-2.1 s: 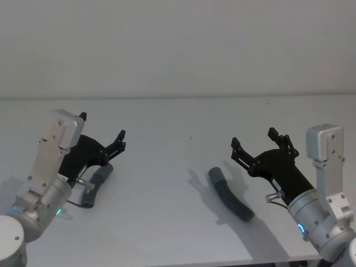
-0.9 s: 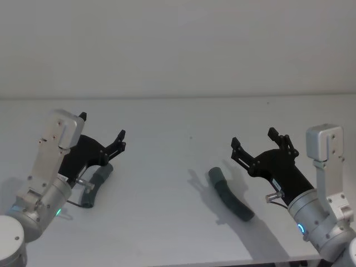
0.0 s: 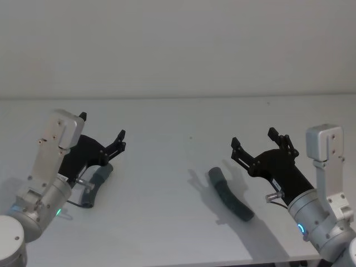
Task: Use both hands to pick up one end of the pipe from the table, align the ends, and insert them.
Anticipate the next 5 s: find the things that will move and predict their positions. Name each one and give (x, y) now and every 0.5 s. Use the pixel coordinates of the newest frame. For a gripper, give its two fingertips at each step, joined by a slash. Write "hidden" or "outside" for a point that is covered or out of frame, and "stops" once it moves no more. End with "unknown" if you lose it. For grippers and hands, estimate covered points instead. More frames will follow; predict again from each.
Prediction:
robot's left gripper: (86, 114)/(123, 132) (86, 114)/(123, 132) (87, 115)/(123, 133) (87, 124)/(123, 139) (78, 138)/(115, 151) (73, 151)/(109, 164) (73, 161)/(107, 175) (75, 167)/(108, 181) (85, 169)/(113, 181) (96, 172)/(109, 178) (98, 173)/(109, 177)

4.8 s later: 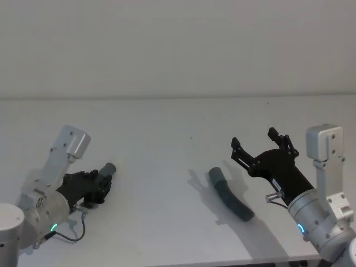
gray corrugated pipe with white connector: (100, 181) (103, 176) (112, 160) (118, 155) (122, 162) (126, 170) (129, 176) (131, 176) stops
robot's left gripper: (98, 173)/(108, 178) (102, 168)/(112, 173) (111, 151)/(120, 158) (120, 146)/(127, 155) (123, 152)/(128, 163) (127, 164)/(128, 175) (131, 168)/(132, 180) (134, 168)/(134, 180) stops
robot's right gripper: (234, 140)/(270, 129) (234, 140)/(270, 129) (234, 140)/(270, 129) (234, 140)/(270, 129) (234, 140)/(270, 129) (234, 140)/(270, 129) (234, 140)/(270, 129) (234, 142)/(270, 132) (232, 159)/(267, 146) (226, 174)/(259, 157) (219, 186)/(250, 167)

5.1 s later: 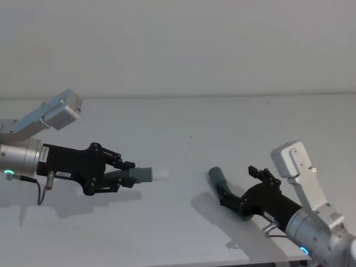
gray corrugated pipe with socket: (229, 195) (229, 195) (229, 195) (229, 195) (228, 195) (232, 193) (232, 193) (230, 194) (228, 177) (222, 158) (217, 161)
robot's right gripper: (218, 188)/(249, 168) (215, 191)/(244, 172) (214, 193)/(243, 175) (214, 196)/(243, 179) (216, 198)/(244, 182) (221, 195)/(239, 185) (227, 193)/(234, 190) (227, 193)/(232, 190) (225, 176)/(230, 173) (221, 159)/(225, 155) (216, 151)/(219, 145)

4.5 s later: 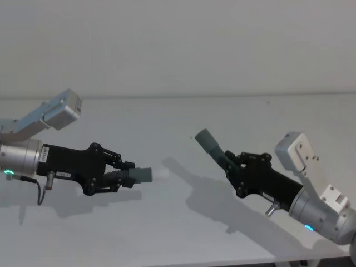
gray corrugated pipe with socket: (222, 158) (217, 161) (213, 164) (210, 167) (211, 172) (209, 179) (206, 183) (204, 182) (203, 181) (202, 179) (200, 178)
robot's right gripper: (221, 159)/(225, 155) (216, 151)/(219, 145) (213, 159)/(215, 153) (217, 173)/(217, 166) (217, 175)/(217, 169) (214, 183)/(215, 177) (211, 186)/(211, 180) (209, 186)/(209, 180) (208, 184)/(208, 178) (207, 182)/(207, 176) (205, 181)/(205, 175)

